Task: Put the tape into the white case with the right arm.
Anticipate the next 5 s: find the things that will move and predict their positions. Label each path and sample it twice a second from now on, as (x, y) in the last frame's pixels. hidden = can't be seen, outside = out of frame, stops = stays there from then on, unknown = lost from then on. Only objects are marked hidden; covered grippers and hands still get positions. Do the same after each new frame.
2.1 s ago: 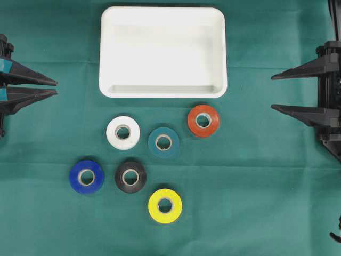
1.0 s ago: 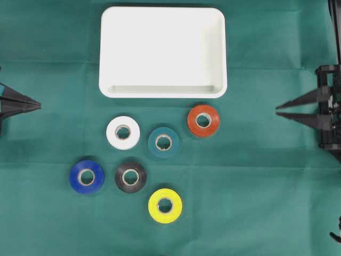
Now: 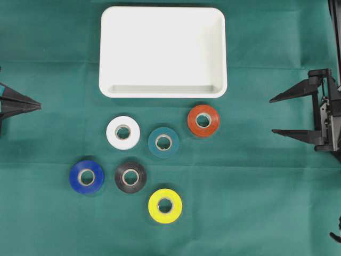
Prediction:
teal tape roll: (164, 142) (164, 142) (164, 142) (164, 142) (164, 142) (164, 142) (164, 142) (164, 142) (163, 141) (159, 138) (161, 92)
robot's right gripper: (284, 115) (260, 118) (219, 121) (169, 124) (165, 124) (165, 126) (163, 127) (164, 129) (163, 126) (163, 122) (166, 80)

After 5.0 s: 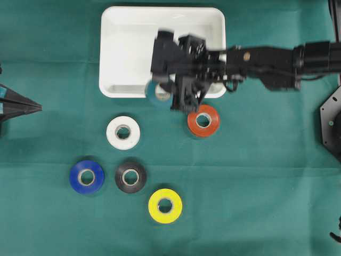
teal tape roll: (161, 91) (162, 84) (164, 76) (164, 74) stops
robot's right gripper: (166, 80) (170, 59) (171, 61) (171, 61) (180, 63) (217, 71) (246, 78) (266, 83) (274, 91) (278, 119) (280, 130)

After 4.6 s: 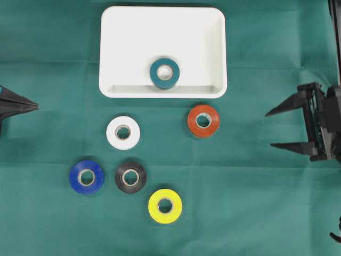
yellow tape roll: (165, 206) (165, 206) (165, 206) (165, 206) (165, 206) (165, 206) (165, 206) (165, 206) (165, 205) (164, 202) (159, 201)
robot's right gripper: (280, 129) (279, 130) (255, 139) (216, 155) (186, 171) (168, 185) (163, 188) (164, 189) (165, 188) (162, 187) (158, 188)

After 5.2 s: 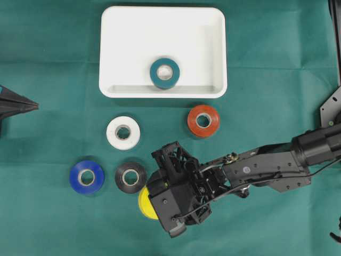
yellow tape roll: (155, 202) (150, 180) (155, 132) (160, 85) (165, 38) stops
robot's right gripper: (157, 188) (153, 167) (150, 88) (166, 34) (173, 23) (175, 24) (203, 37) (237, 57) (255, 64) (264, 71) (258, 101)

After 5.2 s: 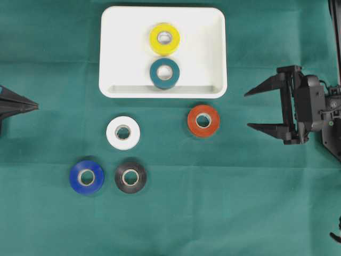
robot's right gripper: (257, 109) (244, 114) (191, 131) (144, 141) (108, 156) (92, 163) (90, 157) (89, 164) (87, 162) (87, 160) (86, 156)

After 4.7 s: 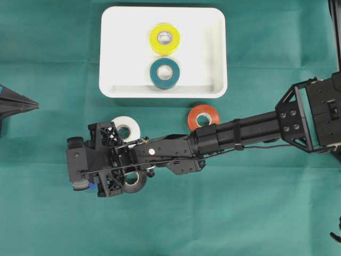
blue tape roll: (86, 174) (81, 171) (75, 156) (72, 93) (95, 84) (121, 75) (129, 72) stops
robot's right gripper: (89, 160) (82, 155) (80, 148) (79, 74) (95, 61) (128, 60) (137, 57) (138, 56) (145, 58) (193, 67) (226, 81)

